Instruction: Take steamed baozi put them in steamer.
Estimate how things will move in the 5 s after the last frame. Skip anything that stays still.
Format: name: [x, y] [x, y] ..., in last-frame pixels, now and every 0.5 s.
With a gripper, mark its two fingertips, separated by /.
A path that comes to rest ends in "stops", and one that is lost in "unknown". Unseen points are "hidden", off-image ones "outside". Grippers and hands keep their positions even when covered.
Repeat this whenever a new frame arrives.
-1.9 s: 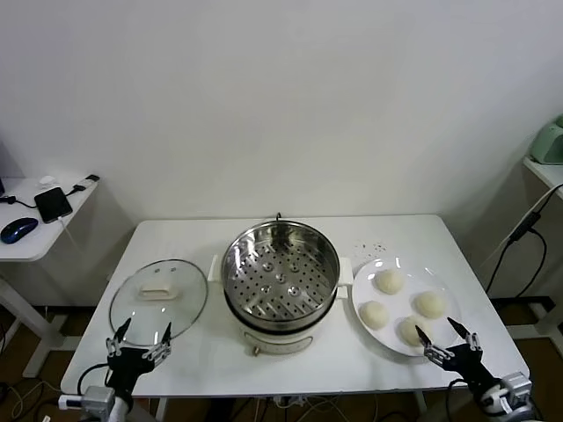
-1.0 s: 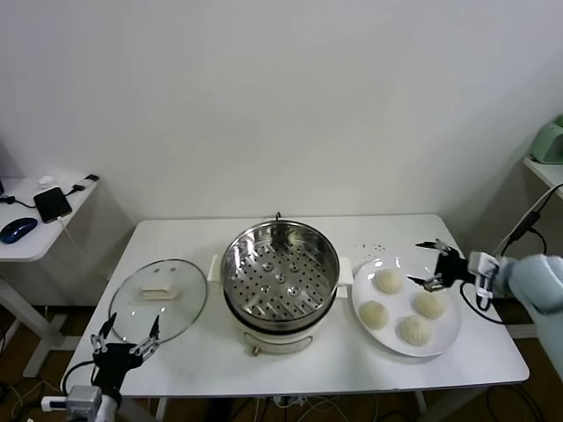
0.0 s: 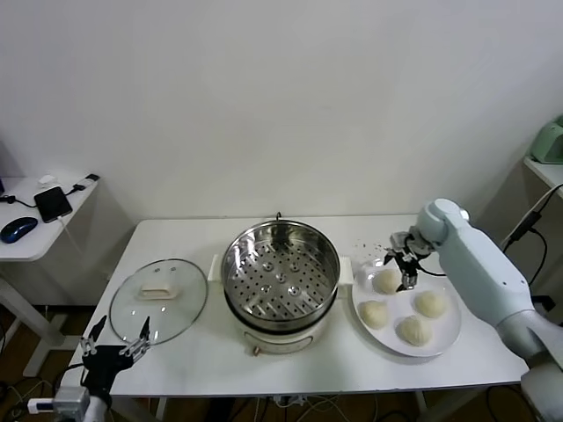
white baozi: [390, 280] [388, 281] [385, 279] [373, 244] [339, 214] [292, 212] [281, 235] [276, 248] stops
robot's left gripper: [105, 316]/[148, 316] [107, 316]/[149, 316] [108, 315]/[150, 316] [114, 312]/[156, 313] [111, 310]/[153, 311] [101, 309]/[145, 307] [97, 308]/[141, 304] [98, 308]/[142, 304] [101, 307]/[144, 304] [108, 304]/[150, 302] [115, 302]/[157, 301]
robot's right gripper: [385, 268]/[396, 295] [383, 270]/[393, 296] [386, 272]/[392, 292] [379, 241]/[385, 259] [315, 196]/[324, 214] [274, 217]/[294, 228] [272, 238]/[294, 243] [265, 247]/[286, 251] [262, 244]/[292, 250] [276, 219]/[309, 230] [334, 204]/[349, 234]

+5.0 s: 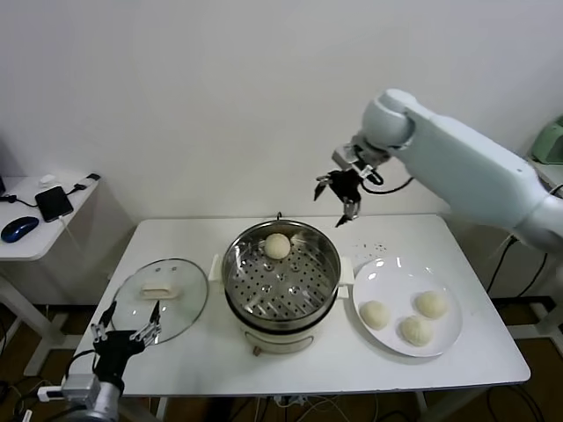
white baozi: [374, 314] [374, 314] [374, 314] [374, 314] [374, 314] [374, 311] [370, 301] [349, 261] [320, 243] [281, 258] [256, 269]
robot's left gripper: [115, 302]/[157, 301] [119, 302]/[161, 301] [124, 306]/[165, 306] [125, 309]/[166, 309] [127, 309]/[168, 310] [130, 309]/[170, 309] [136, 305]/[176, 306] [139, 298]/[179, 300] [135, 296]/[175, 297] [136, 293]/[176, 294] [141, 291]/[180, 291]
robot's right gripper: [334, 204]/[349, 234] [369, 245]/[378, 277] [374, 285]/[382, 317] [374, 296]/[382, 327] [373, 300]/[381, 331] [371, 303]/[378, 331] [380, 294]/[385, 315] [365, 243]/[369, 265] [298, 235]/[301, 256] [265, 253]/[267, 273] [253, 267]/[254, 287]

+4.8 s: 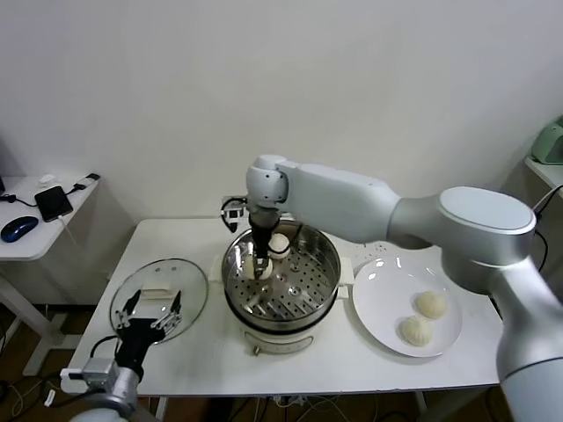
white baozi: [415, 331] [415, 331] [415, 331] [415, 331] [415, 331] [415, 331] [415, 331] [414, 328] [404, 303] [367, 264] [305, 249]
robot's left gripper: [140, 291]/[179, 291] [143, 291]/[182, 291] [143, 293]/[182, 293] [144, 299]/[182, 299] [148, 311]/[186, 310] [147, 311]/[184, 309] [147, 310]/[184, 308] [148, 311]/[184, 309] [149, 310]/[186, 308] [144, 307]/[182, 306] [140, 303]/[180, 302]
robot's right gripper: [256, 262]/[257, 282] [251, 262]/[253, 290] [278, 237]/[282, 268] [368, 246]/[375, 279] [405, 287]/[421, 319] [409, 307]/[427, 338] [408, 313]/[425, 344] [410, 318]/[423, 342] [407, 297]/[417, 318] [351, 225]/[363, 246] [293, 251]/[317, 263]

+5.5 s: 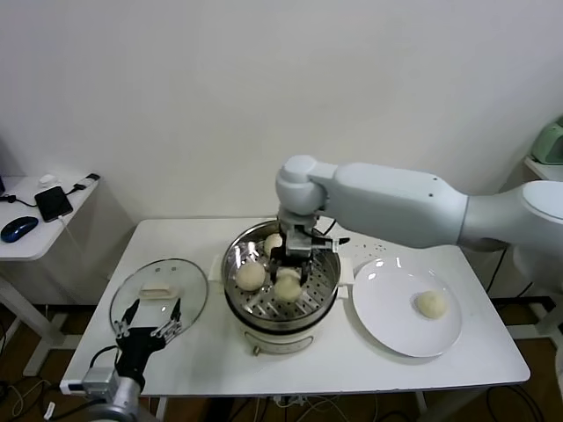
white baozi: [288, 287] [279, 304] stops
white baozi: [430, 304] [430, 304] [430, 304] [430, 304] [430, 304] [430, 304] [430, 304] [429, 305] [428, 303] [408, 284] [375, 254]
robot's left gripper: [138, 300]/[178, 299] [138, 299]/[179, 297] [142, 299]/[182, 298] [149, 295]/[188, 293] [154, 297]/[192, 294] [148, 300]/[186, 297] [147, 302]/[184, 298] [146, 304]/[183, 300] [147, 304]/[184, 300] [151, 302]/[187, 299] [160, 295]/[197, 294]
robot's right gripper: [274, 288]/[300, 290] [268, 306]/[295, 305] [265, 281]/[303, 287] [338, 236]/[361, 266] [409, 255]/[421, 287] [426, 277]/[437, 307] [426, 287]/[438, 316] [427, 291]/[438, 320] [426, 293]/[436, 319] [427, 289]/[434, 309] [385, 245]/[391, 266]

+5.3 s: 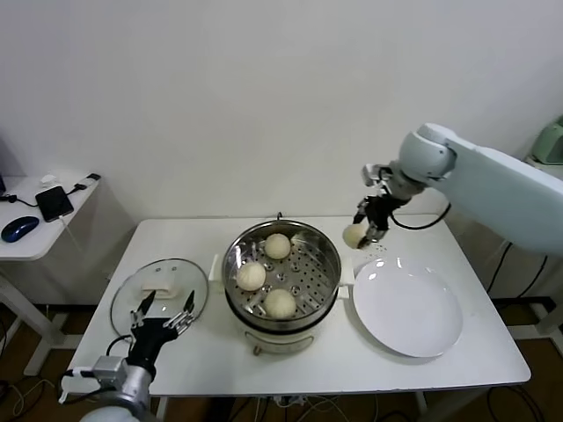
white baozi: [355, 236] [321, 247] [309, 261] [306, 266] stops
robot's left gripper: [155, 291]/[192, 291] [139, 293]/[178, 293] [126, 294]/[166, 293] [120, 296]/[160, 293] [113, 298]/[153, 294] [99, 298]/[140, 290] [93, 299]/[136, 294] [81, 286]/[119, 297] [115, 268]/[130, 288] [136, 274]/[145, 295] [148, 274]/[155, 296]
robot's right gripper: [352, 229]/[356, 250] [319, 244]/[324, 266] [305, 255]/[309, 276] [306, 256]/[311, 281] [306, 243]/[310, 273] [288, 176]/[278, 208] [373, 158]/[342, 168] [434, 231]/[403, 227] [444, 257]/[413, 251] [444, 269]/[412, 263] [441, 275]/[410, 269]

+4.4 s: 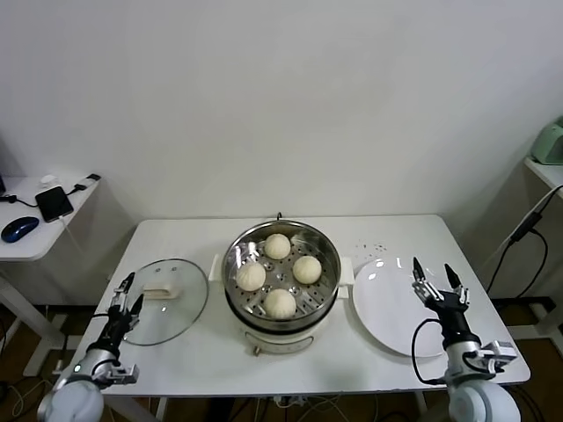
glass lid with white handle: [158, 302] [158, 302] [158, 302] [158, 302] [158, 302] [158, 302] [158, 302] [153, 305] [135, 293] [159, 276] [213, 257]
robot's left gripper: [133, 273]/[143, 295] [148, 275]/[155, 297] [148, 271]/[155, 292] [146, 264]/[154, 285] [143, 260]/[152, 281] [144, 258]/[154, 278] [147, 267]/[152, 276] [145, 276]/[146, 278] [125, 264]/[127, 267] [100, 250]/[102, 252] [160, 224]/[162, 226]
robot's right gripper: [444, 268]/[412, 262] [442, 275]/[410, 268] [438, 278]/[407, 272] [435, 283]/[404, 277] [434, 284]/[402, 279] [433, 286]/[402, 280] [433, 284]/[401, 279] [435, 281]/[403, 275] [438, 280]/[406, 275] [451, 282]/[418, 276] [465, 288]/[431, 280]

